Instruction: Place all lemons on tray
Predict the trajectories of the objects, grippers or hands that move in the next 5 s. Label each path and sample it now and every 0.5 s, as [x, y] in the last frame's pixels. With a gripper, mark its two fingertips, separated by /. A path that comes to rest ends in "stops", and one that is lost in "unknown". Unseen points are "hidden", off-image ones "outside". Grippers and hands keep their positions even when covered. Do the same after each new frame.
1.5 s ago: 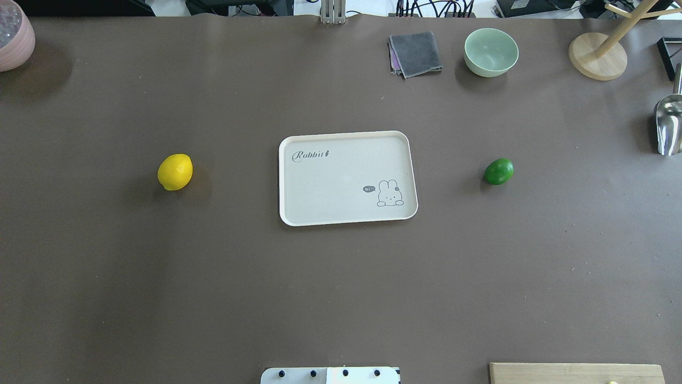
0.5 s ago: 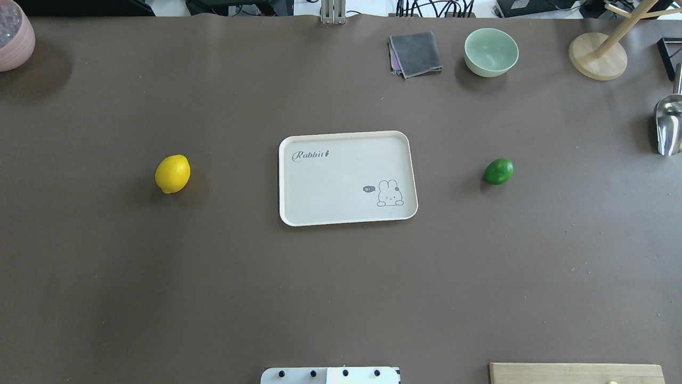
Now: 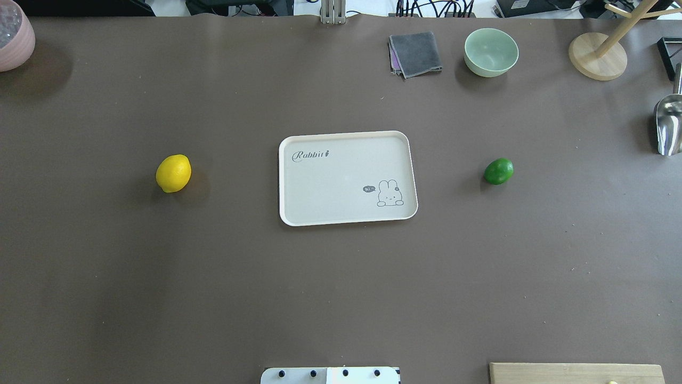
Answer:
yellow lemon: [174, 174] [174, 174] [174, 174] [174, 174] [174, 174] [174, 174] [177, 174] [182, 173] [184, 168] [186, 164] [189, 163]
robot's left gripper: outside outside outside outside/[20, 139] [83, 157]/[121, 161] [138, 167]/[174, 172] [153, 172]/[187, 177] [167, 174]/[192, 178] [171, 172]/[196, 175] [171, 164]/[197, 166] [175, 164]/[202, 166]
robot's right gripper: outside outside outside [651, 159]/outside [592, 157]/[627, 153] [549, 165]/[584, 159] [531, 176]/[565, 169] [507, 178]/[542, 175] [499, 170]/[534, 181] [492, 166]/[527, 182] [489, 164]/[522, 181]

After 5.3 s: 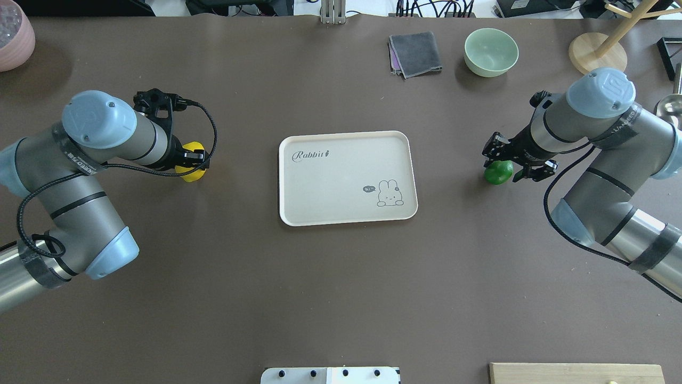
yellow lemon: [191, 162] [227, 163] [264, 164] [300, 165] [304, 173] stops
green lime: [499, 172] [467, 170] [434, 167] [403, 165] [392, 173] stops
robot's left gripper: [177, 164]/[203, 166] [194, 157]/[222, 159] [247, 164]/[275, 163] [285, 169]/[312, 166] [286, 174]/[321, 170] [262, 170]/[301, 167] [150, 140]/[192, 146] outside/[23, 142] outside outside outside
robot's right gripper: [486, 164]/[515, 179] [472, 161]/[493, 172] [428, 147]/[450, 157] [391, 162]/[413, 170] [380, 169]/[404, 177] [397, 147]/[433, 161] [510, 131]/[547, 138] [650, 153]/outside outside outside outside

